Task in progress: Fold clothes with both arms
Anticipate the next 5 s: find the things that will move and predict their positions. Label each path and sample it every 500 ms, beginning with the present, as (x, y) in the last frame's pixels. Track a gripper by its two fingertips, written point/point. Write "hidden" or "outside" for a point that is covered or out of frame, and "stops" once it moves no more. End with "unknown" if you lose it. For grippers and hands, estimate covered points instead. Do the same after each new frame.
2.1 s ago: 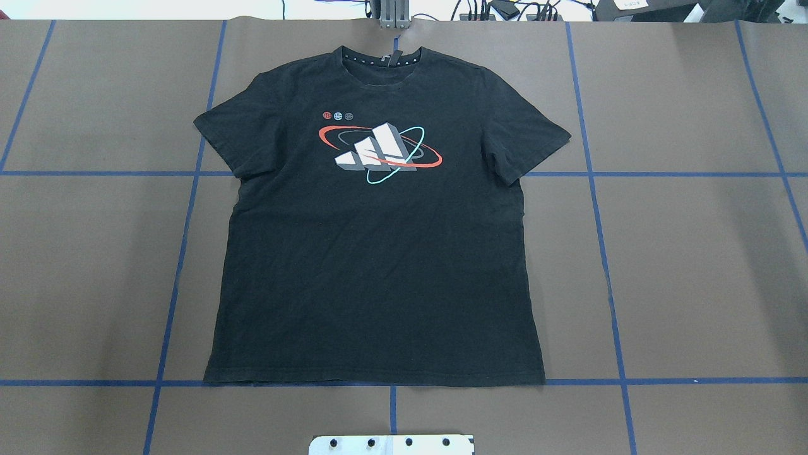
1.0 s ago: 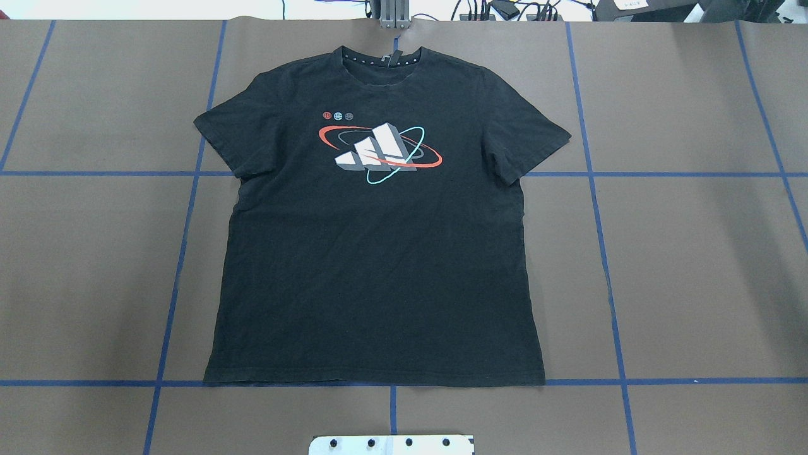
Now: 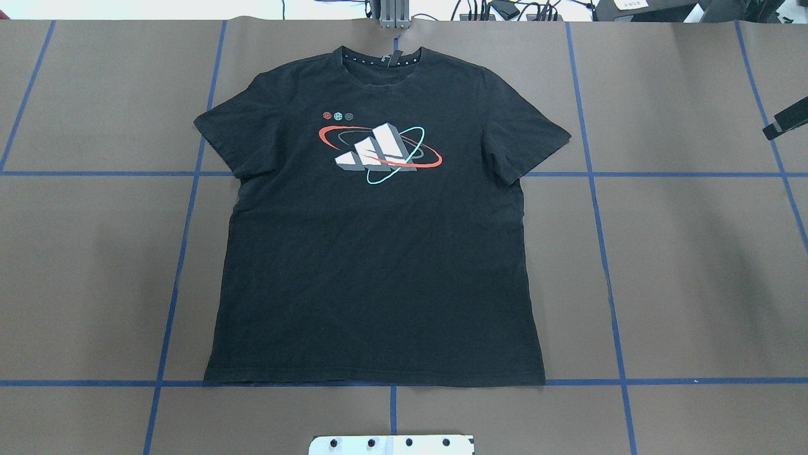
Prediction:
robot's left gripper: outside outside outside/(8, 72) outside/(22, 73) outside/(26, 71) outside/(28, 68) outside/(29, 65) stops
robot's right gripper: (767, 135)/outside (672, 111)/(714, 100) (612, 105)/(651, 91) (566, 115)/(603, 105) (546, 125)/(580, 115) (549, 134)/(580, 125) (550, 138)/(577, 130) (551, 141)/(575, 134) (553, 139)/(566, 135) (555, 134)/(556, 133) (540, 122)/(542, 121)

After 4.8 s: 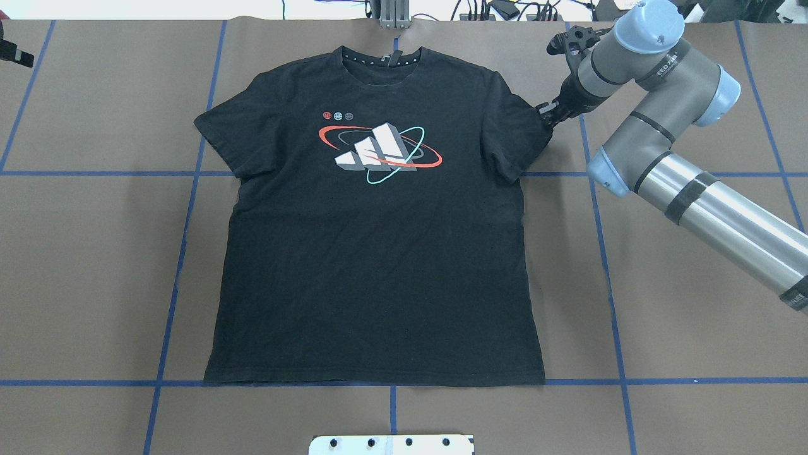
robot's left gripper: outside/(30, 62) outside/(31, 60) outside/(31, 59) outside/(29, 58) outside/(27, 56) outside/(27, 55) outside/(29, 52) (53, 52)/(92, 56) (150, 74)/(187, 73) (185, 110)/(219, 109) (186, 124)/(219, 124)
robot's right gripper: (546, 126)/(548, 126) (533, 112)/(535, 112) (510, 101)/(512, 101) (468, 98)/(470, 98) (438, 89)/(440, 89) (431, 91)/(433, 90) (410, 83)/(446, 80) (417, 66)/(460, 69) (449, 70)/(490, 74) stops

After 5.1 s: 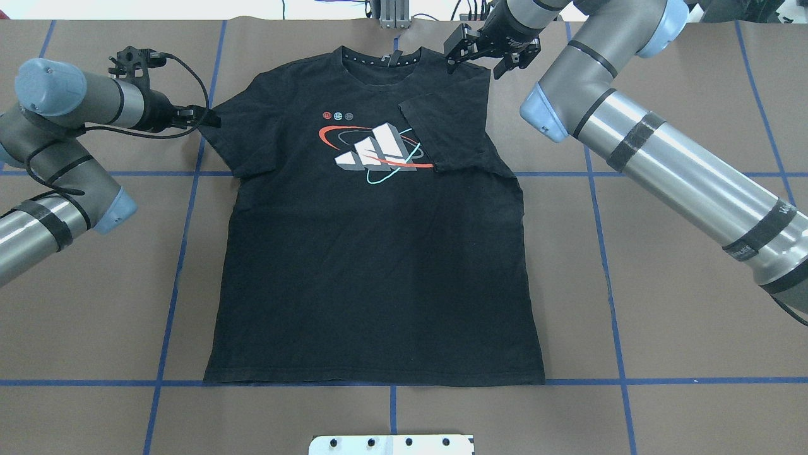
robot's left gripper: (187, 125)/(219, 124) (185, 121)/(213, 120) (185, 120)/(211, 119) (189, 118)/(212, 117) (192, 117)/(213, 117) (194, 118)/(214, 118) (194, 119)/(214, 119) (197, 120)/(212, 120) (204, 121)/(210, 121) (209, 117)/(210, 117) (228, 104)/(229, 104)

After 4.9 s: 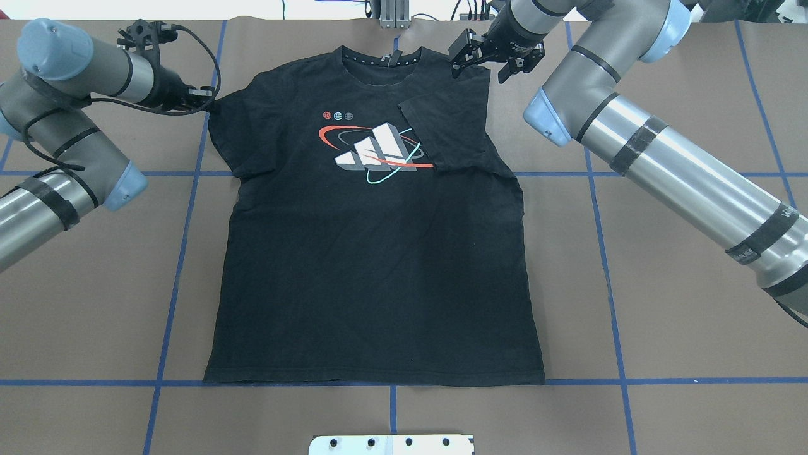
robot's left gripper: (225, 107)/(225, 106) (276, 83)/(277, 83) (324, 81)/(324, 81) (332, 89)/(333, 88) (332, 87)/(344, 83) (312, 97)/(348, 83) (250, 148)/(286, 135) (192, 193)/(230, 180) (179, 202)/(217, 189) (186, 199)/(224, 187) (187, 197)/(225, 185)
robot's right gripper: (456, 75)/(498, 80) (457, 75)/(499, 79) (458, 74)/(501, 78) (461, 75)/(503, 79) (463, 80)/(505, 84) (476, 98)/(517, 103) (503, 142)/(547, 151) (520, 230)/(565, 236) (510, 300)/(556, 302) (510, 346)/(557, 347) (510, 365)/(555, 366)

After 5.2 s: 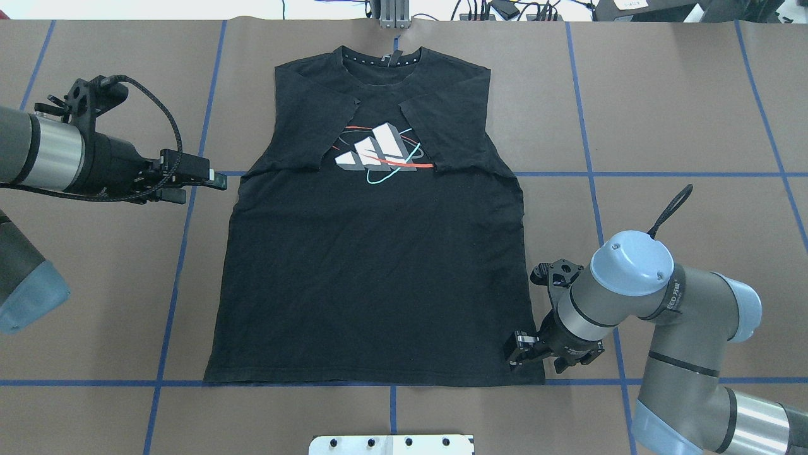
robot's left gripper: (188, 197)/(225, 185) (188, 197)/(226, 185) (190, 196)/(228, 185) (190, 196)/(228, 185) (190, 196)/(228, 184) (189, 198)/(227, 187) (196, 235)/(234, 226) (193, 315)/(234, 309) (197, 358)/(240, 351) (197, 365)/(240, 357) (201, 371)/(242, 364)
robot's right gripper: (512, 367)/(555, 368) (515, 368)/(555, 369) (518, 371)/(552, 372) (521, 374)/(552, 375) (535, 377)/(540, 377) (534, 374)/(536, 374) (532, 369)/(533, 369) (533, 367)/(534, 367) (532, 361)/(534, 362) stops

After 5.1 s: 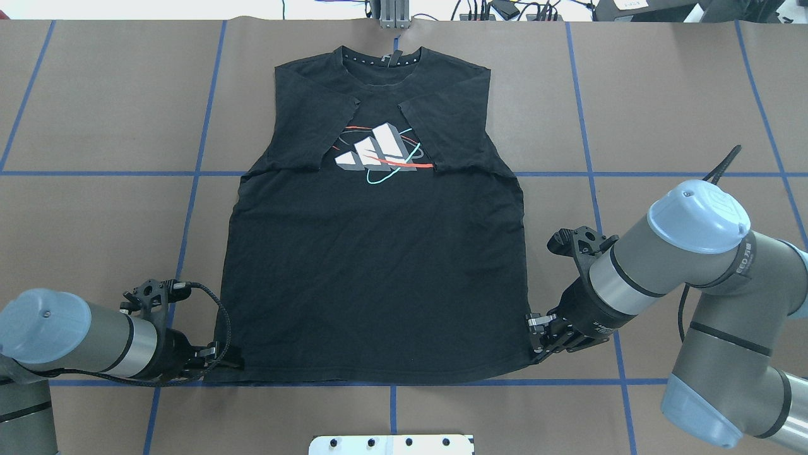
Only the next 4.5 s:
black printed T-shirt: (377, 229) (377, 229) (377, 229) (377, 229) (377, 229) (380, 241) (387, 272) (390, 296) (390, 283) (390, 258)
robot's left gripper: (201, 372)/(242, 365) (205, 381)/(243, 375) (206, 382)/(240, 376) (216, 382)/(237, 378) (229, 380)/(230, 379) (221, 386)/(222, 385) (196, 416)/(197, 416) outside (204, 407)/(205, 406) (205, 282)/(206, 282)
robot's right gripper: (531, 356)/(533, 356) (532, 355)/(533, 355) (533, 352)/(535, 352) (534, 351)/(536, 352) (534, 351)/(536, 352) (549, 364)/(551, 365) (590, 403)/(592, 404) (608, 440)/(610, 440) (604, 395)/(606, 395) (590, 302)/(592, 303)

